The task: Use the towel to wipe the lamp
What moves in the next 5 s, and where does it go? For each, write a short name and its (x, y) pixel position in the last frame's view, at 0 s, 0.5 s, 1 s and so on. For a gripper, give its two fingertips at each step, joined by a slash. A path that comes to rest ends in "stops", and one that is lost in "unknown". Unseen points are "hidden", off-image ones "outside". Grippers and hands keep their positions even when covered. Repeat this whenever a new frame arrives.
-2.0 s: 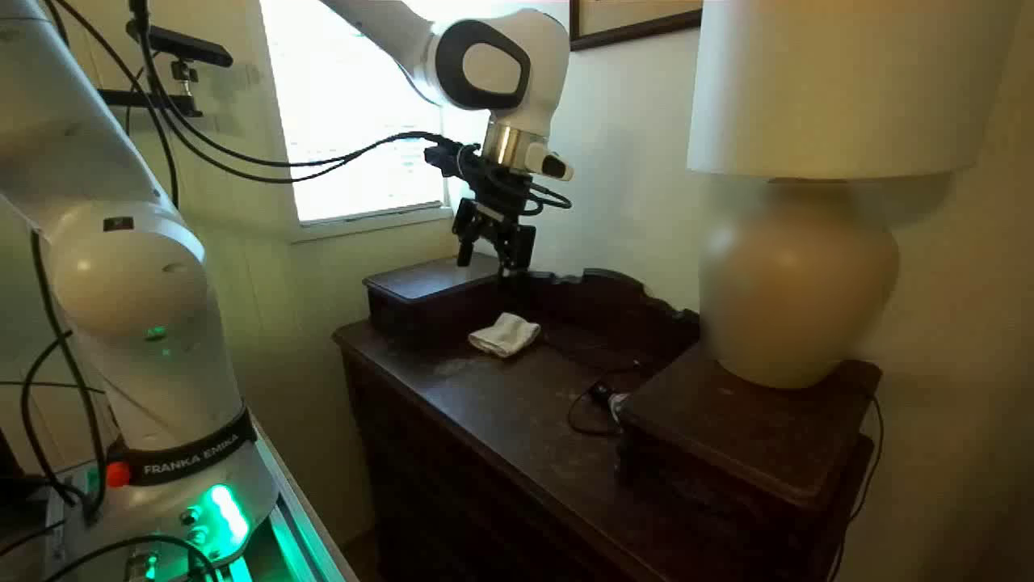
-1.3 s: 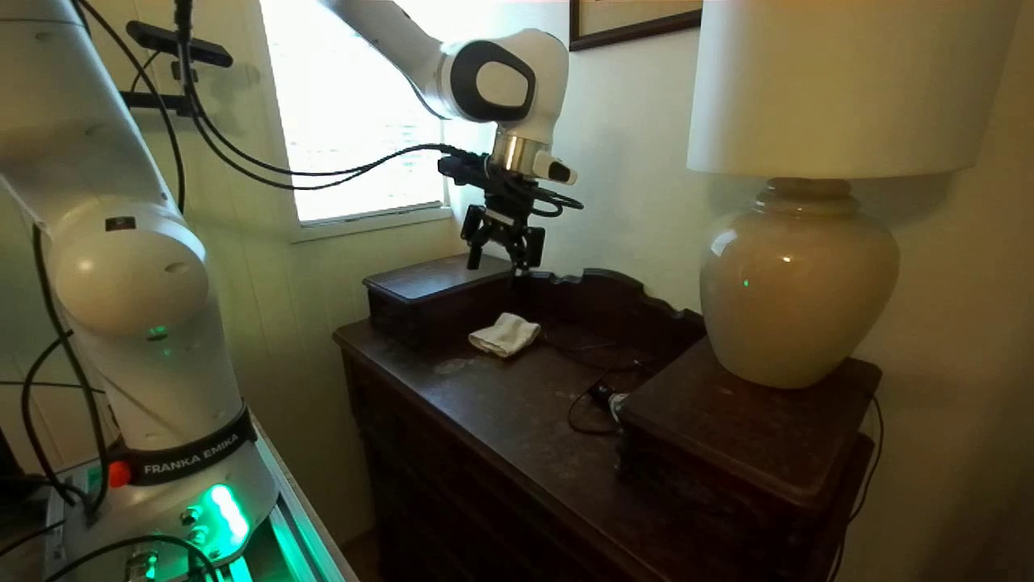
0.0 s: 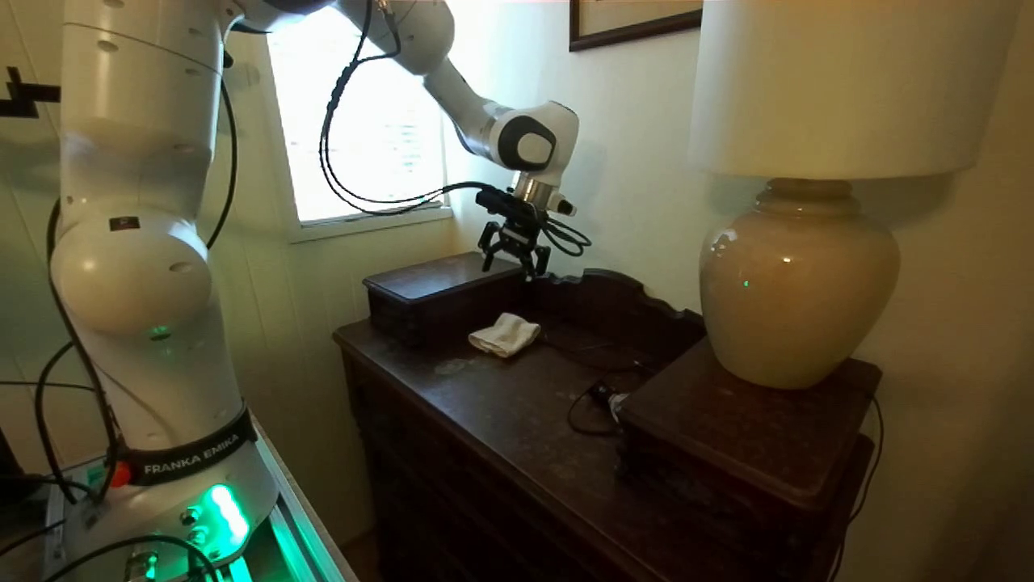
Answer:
white towel: (504, 335) (504, 335) (504, 335) (504, 335) (504, 335) (504, 335) (511, 318) (522, 293) (540, 277) (556, 280) (566, 280)
gripper: (521, 290)/(488, 273) (526, 322)/(496, 304) (527, 327)/(497, 313) (528, 328)/(502, 317) (519, 335)/(506, 329) (513, 332)/(510, 330) (518, 303)/(515, 302) (522, 273)/(519, 272) (539, 255)/(537, 254) (557, 256)/(555, 255) (559, 256)/(557, 256)

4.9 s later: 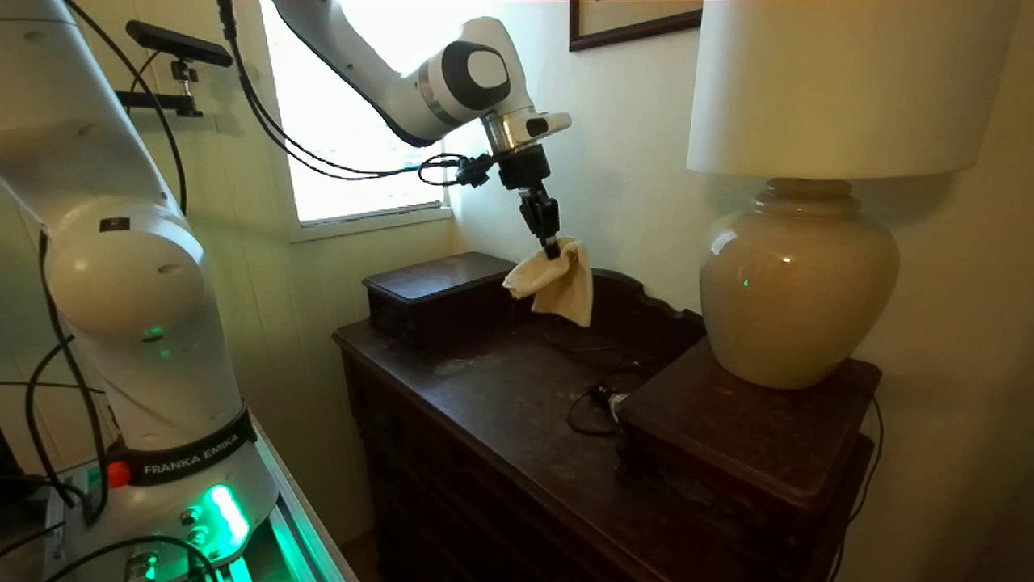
white towel: (554, 281) (600, 275) (648, 261) (661, 260) (684, 267) (686, 272) (684, 288) (689, 311) (700, 334) (713, 344) (721, 341)
gripper: (556, 256)/(554, 256) (597, 250)/(596, 250) (648, 230)/(646, 231) (653, 231)/(651, 232) (680, 239)/(677, 239) (685, 245)/(681, 245) (687, 259)/(683, 259) (686, 285)/(682, 285) (696, 311)/(692, 311) (713, 332)/(709, 331) (716, 316)/(711, 316)

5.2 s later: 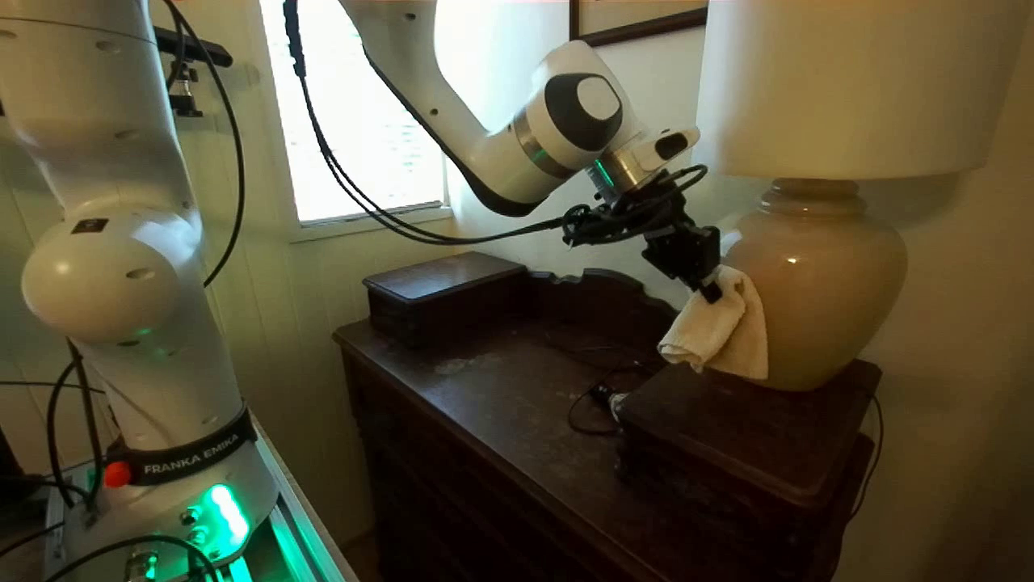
white towel: (719, 327) (718, 263) (727, 255) (724, 259) (720, 262) (719, 264) (750, 252) (756, 254) (763, 255) (782, 253) (787, 257)
gripper: (714, 298)/(709, 299) (709, 232)/(704, 234) (716, 226)/(711, 228) (713, 234)/(708, 235) (712, 228)/(706, 229) (712, 237)/(706, 237) (740, 223)/(733, 223) (738, 226)/(731, 226) (743, 229)/(735, 230) (774, 221)/(766, 222) (789, 227)/(780, 227)

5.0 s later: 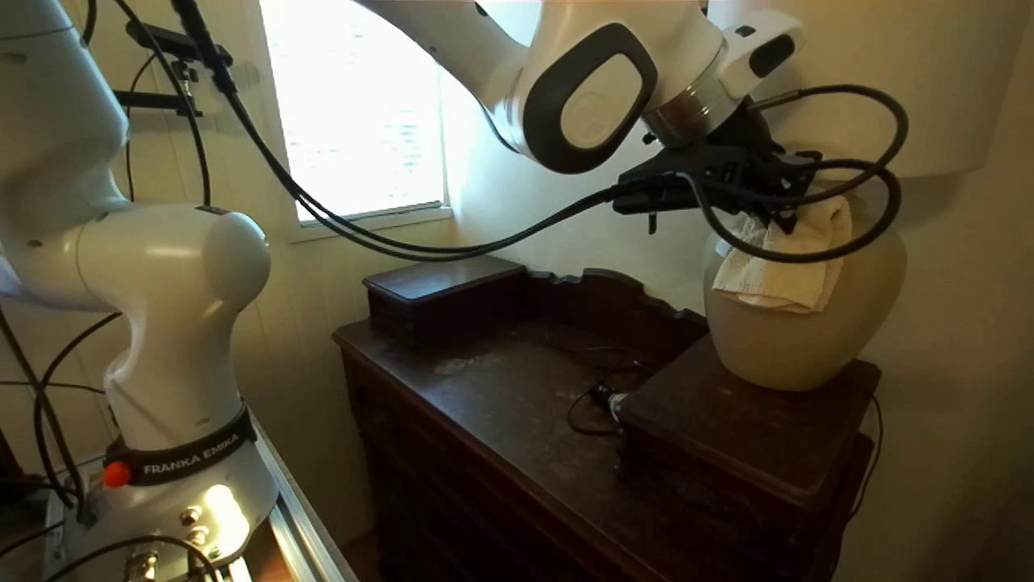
white towel: (787, 257) (784, 272) (769, 311) (742, 361) (738, 384) (744, 354) (775, 315) (822, 282) (851, 266) (852, 275) (852, 289)
gripper: (789, 227)/(780, 227) (793, 243)/(785, 243) (781, 285)/(773, 284) (751, 337)/(744, 334) (748, 360)/(741, 357) (748, 332)/(740, 329) (775, 277)/(767, 275) (832, 235)/(822, 234) (871, 227)/(859, 227) (877, 245)/(866, 244) (869, 255)/(859, 253)

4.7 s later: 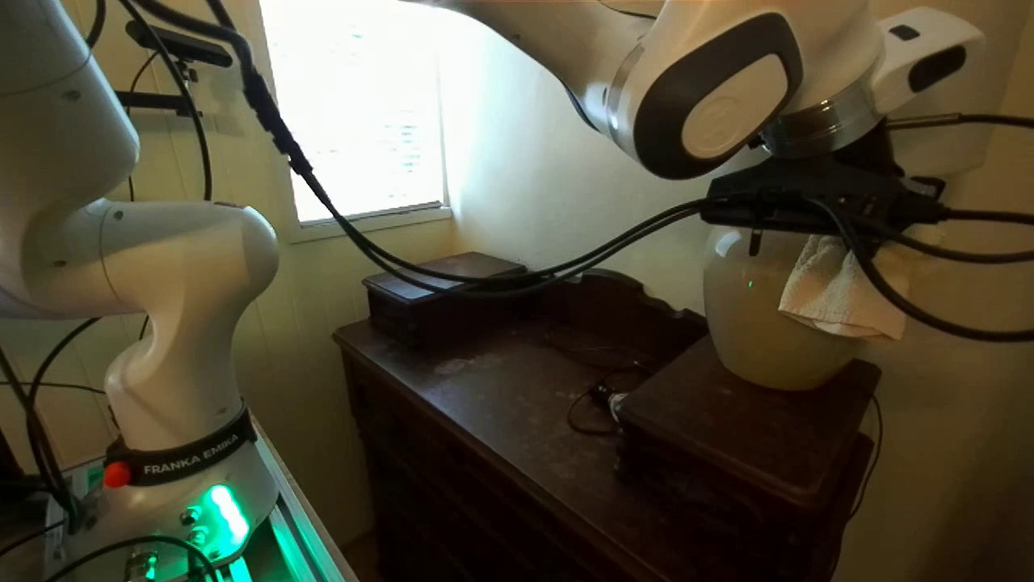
white towel: (853, 280) (850, 297) (836, 333) (818, 369) (811, 384) (806, 388) (797, 356) (787, 325) (760, 313) (704, 326) (643, 316)
gripper: (872, 251)/(861, 250) (872, 265)/(861, 264) (867, 299)/(856, 297) (847, 342)/(838, 339) (828, 371)/(820, 367) (835, 359)/(826, 355) (846, 306)/(836, 304) (803, 281)/(794, 280) (763, 283)/(755, 282) (703, 302)/(696, 301) (641, 290)/(635, 288)

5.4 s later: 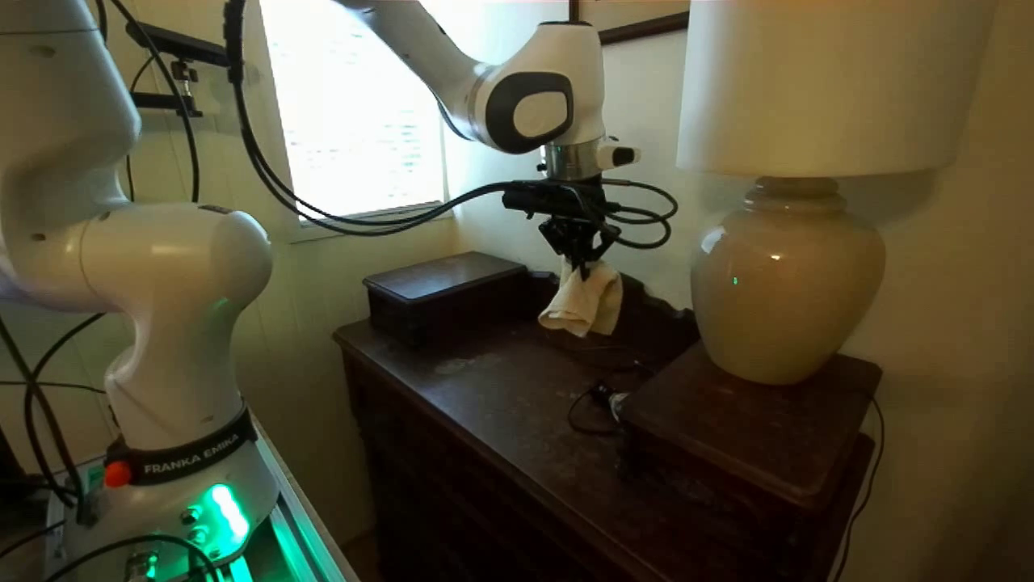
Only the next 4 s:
white towel: (583, 299) (563, 301) (537, 294) (510, 305) (501, 328) (516, 343) stops
gripper: (585, 278)/(580, 277) (563, 281)/(558, 281) (550, 279)/(545, 279) (501, 271)/(497, 269) (507, 318)/(503, 317) (551, 335)/(532, 331) (567, 290)/(531, 281) (558, 288)/(522, 281) (539, 264)/(507, 263)

